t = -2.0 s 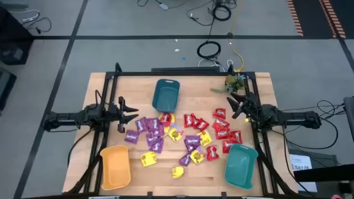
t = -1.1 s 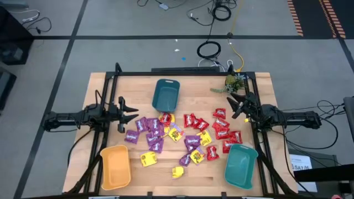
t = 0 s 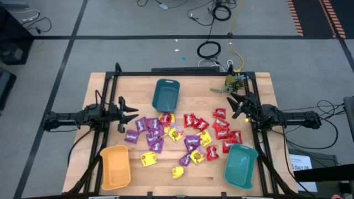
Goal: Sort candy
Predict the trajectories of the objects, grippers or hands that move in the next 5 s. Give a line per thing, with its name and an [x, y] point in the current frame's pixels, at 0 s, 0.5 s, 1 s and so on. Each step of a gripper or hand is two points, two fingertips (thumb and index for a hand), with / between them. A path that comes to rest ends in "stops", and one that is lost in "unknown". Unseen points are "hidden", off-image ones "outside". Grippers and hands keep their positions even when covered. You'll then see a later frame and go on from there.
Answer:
robot's right gripper: [227, 97]/[230, 94] [227, 97]/[230, 94] [227, 97]/[230, 94] [227, 97]/[230, 94] [227, 97]/[230, 94] [227, 97]/[230, 94] [227, 98]/[229, 94] [228, 96]/[230, 94] [225, 99]/[228, 96] [222, 97]/[226, 93] [220, 112]/[226, 110]

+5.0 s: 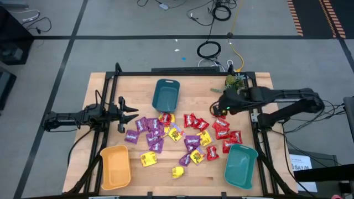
teal green bin: [241, 166] [241, 166] [241, 166] [241, 166] [241, 166] [241, 166] [239, 169] [227, 161] [210, 136] [203, 117] [197, 99]
robot's right gripper: [220, 112]/[226, 110] [225, 130]/[233, 131] [235, 149]/[243, 150] [235, 151]/[242, 151] [240, 149]/[246, 146] [240, 150]/[243, 144] [240, 150]/[240, 150] [234, 148]/[234, 148] [215, 114]/[215, 114] [203, 86]/[203, 86] [195, 82]/[195, 82]

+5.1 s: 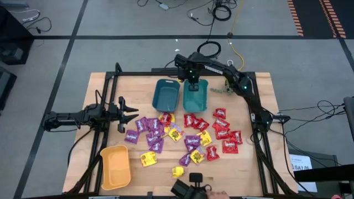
teal green bin: [195, 95] [179, 97] [170, 97] [172, 96] stops
dark blue bin: [166, 95] [152, 95] [144, 95] stops
human hand: [208, 197]/[207, 191] [193, 198]/[191, 193] [186, 198]/[182, 193] [188, 197]/[186, 190] [189, 197]/[188, 188] outside outside outside outside outside outside
robot's left gripper: [139, 111]/[139, 115] [139, 111]/[139, 115] [139, 111]/[139, 115] [139, 111]/[139, 115] [139, 111]/[139, 115] [139, 111]/[139, 115] [139, 111]/[139, 115] [138, 109]/[138, 114] [137, 107]/[137, 111] [133, 101]/[134, 106] [133, 100]/[132, 107]
robot's right gripper: [193, 83]/[193, 83] [180, 83]/[180, 83] [168, 87]/[168, 87] [173, 83]/[173, 83] [176, 85]/[176, 82] [182, 81]/[184, 76] [189, 90]/[193, 86] [187, 114]/[192, 110] [189, 127]/[194, 123] [187, 133]/[192, 130] [180, 129]/[185, 127]

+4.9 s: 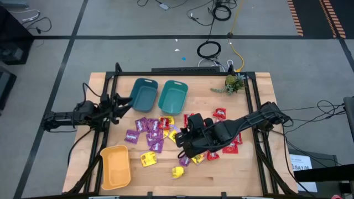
orange bin: [116, 167] [116, 167] [116, 167] [116, 167] [116, 167] [116, 167] [122, 168] [136, 164] [155, 153] [173, 141] [177, 139]
robot's left gripper: [133, 99]/[132, 106] [129, 110]/[130, 116] [126, 126]/[129, 131] [117, 139]/[120, 143] [116, 142]/[117, 148] [121, 144]/[123, 151] [122, 149]/[122, 149] [135, 145]/[135, 146] [147, 134]/[147, 134] [168, 122]/[168, 122] [170, 121]/[170, 121]
robot's right gripper: [181, 128]/[186, 126] [175, 139]/[180, 136] [176, 141]/[181, 137] [177, 141]/[181, 137] [177, 141]/[181, 137] [176, 141]/[181, 137] [178, 142]/[182, 138] [185, 144]/[190, 140] [199, 143]/[203, 140] [196, 136]/[200, 133] [192, 137]/[196, 133]

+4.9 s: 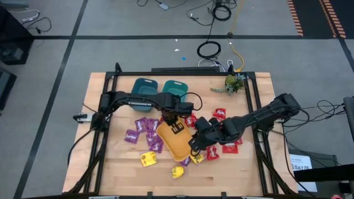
orange bin: [176, 139] [179, 138] [180, 136] [182, 134] [183, 132] [191, 119] [198, 105] [204, 95] stops
robot's left gripper: [170, 121]/[170, 121] [172, 122]/[172, 122] [173, 124]/[174, 125] [171, 119]/[174, 122] [149, 99]/[151, 103] [142, 114]/[143, 118] [138, 118]/[139, 121] [139, 114]/[139, 118] [139, 114]/[139, 118] [139, 111]/[140, 115] [139, 102]/[141, 105]
robot's right gripper: [192, 136]/[196, 132] [194, 136]/[195, 136] [195, 137]/[195, 137] [195, 137]/[195, 137] [199, 130]/[199, 130] [207, 97]/[207, 97] [210, 100]/[210, 100] [213, 102]/[213, 102] [214, 100]/[215, 100] [212, 97]/[217, 97] [202, 92]/[207, 92]

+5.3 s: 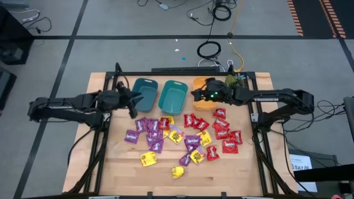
robot's left gripper: [142, 92]/[144, 96] [141, 85]/[143, 88] [141, 88]/[143, 90] [142, 89]/[144, 91] [142, 90]/[144, 93] [142, 90]/[144, 93] [142, 90]/[144, 92] [137, 87]/[140, 90] [129, 88]/[136, 92] [121, 94]/[129, 96] [126, 103]/[134, 105]
robot's right gripper: [190, 92]/[195, 92] [169, 98]/[174, 94] [171, 113]/[172, 107] [173, 113]/[174, 110] [179, 112]/[179, 112] [180, 112]/[180, 111] [180, 107]/[180, 106] [188, 105]/[189, 104] [203, 111]/[203, 111] stops

